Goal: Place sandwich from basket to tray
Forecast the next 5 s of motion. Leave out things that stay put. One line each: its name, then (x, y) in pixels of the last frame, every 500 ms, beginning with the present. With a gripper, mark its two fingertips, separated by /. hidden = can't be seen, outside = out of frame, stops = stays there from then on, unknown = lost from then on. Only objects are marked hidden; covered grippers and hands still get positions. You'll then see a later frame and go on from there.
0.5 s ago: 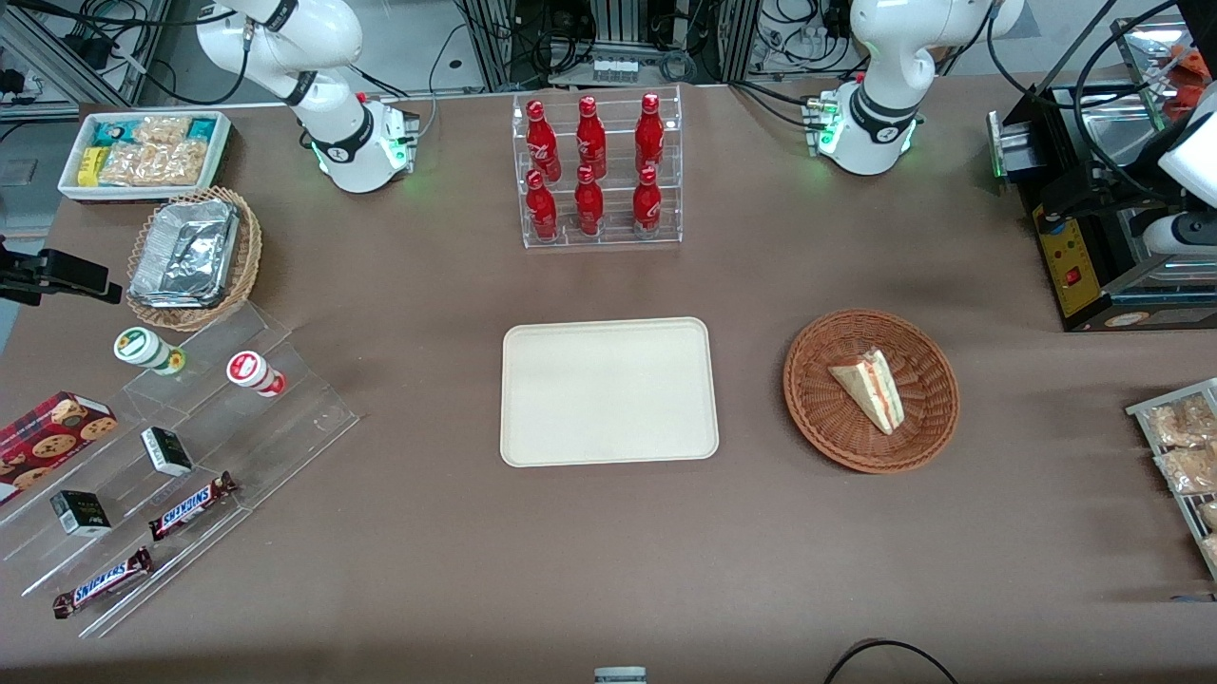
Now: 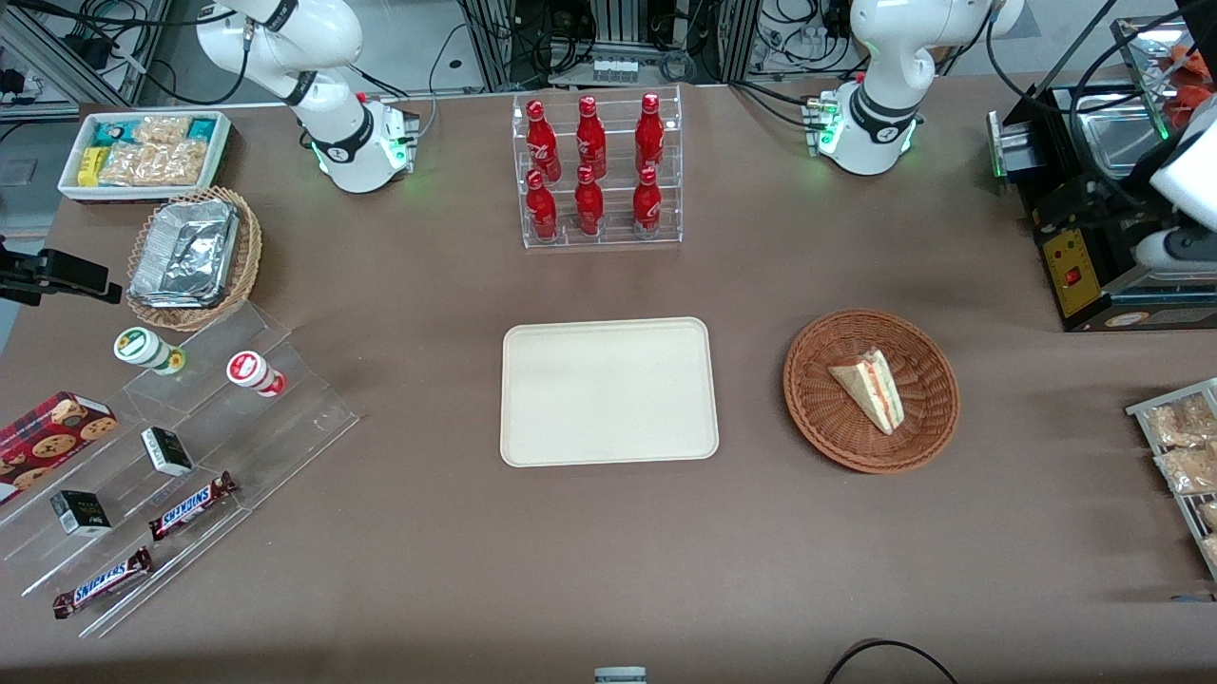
wrapped triangular sandwich: (869, 389) (869, 389) (869, 389) (869, 389) (869, 389) (869, 389) (869, 389) (869, 389) (873, 395) (869, 389) (759, 395)
gripper: (1040, 236)/(1123, 238) (1002, 295)/(1077, 298) (964, 334)/(1031, 336) (936, 347)/(999, 341) (893, 355)/(943, 335) (864, 377)/(900, 345) (853, 378)/(890, 346) (848, 384)/(881, 354) (863, 379)/(875, 369) (864, 369)/(871, 364) (757, 366)/(766, 363)

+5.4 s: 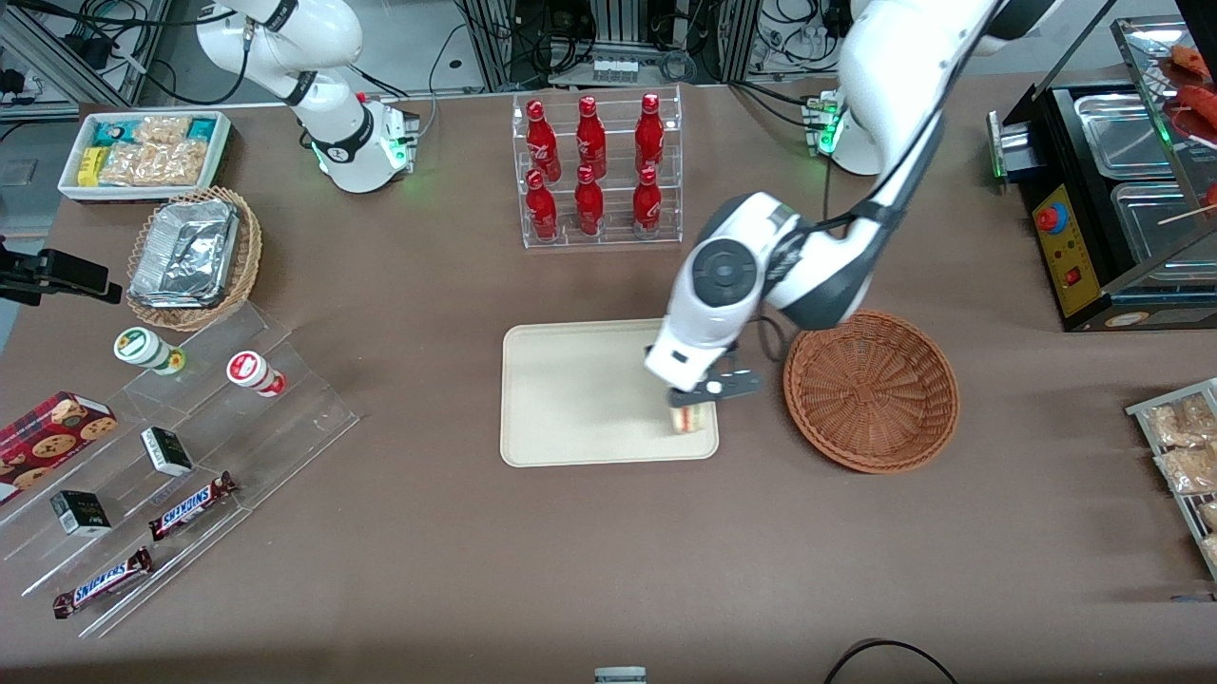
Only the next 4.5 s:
wrapped triangular sandwich: (685, 391) (635, 386) (618, 389) stops
gripper: (680, 365)/(689, 363) (622, 359)/(631, 357) (610, 368)/(618, 366) (607, 369)/(615, 367) (592, 372)/(625, 363) (580, 364)/(633, 350) (629, 372)/(688, 357) (747, 386)/(812, 376) (845, 361)/(914, 361) (903, 324)/(976, 331)

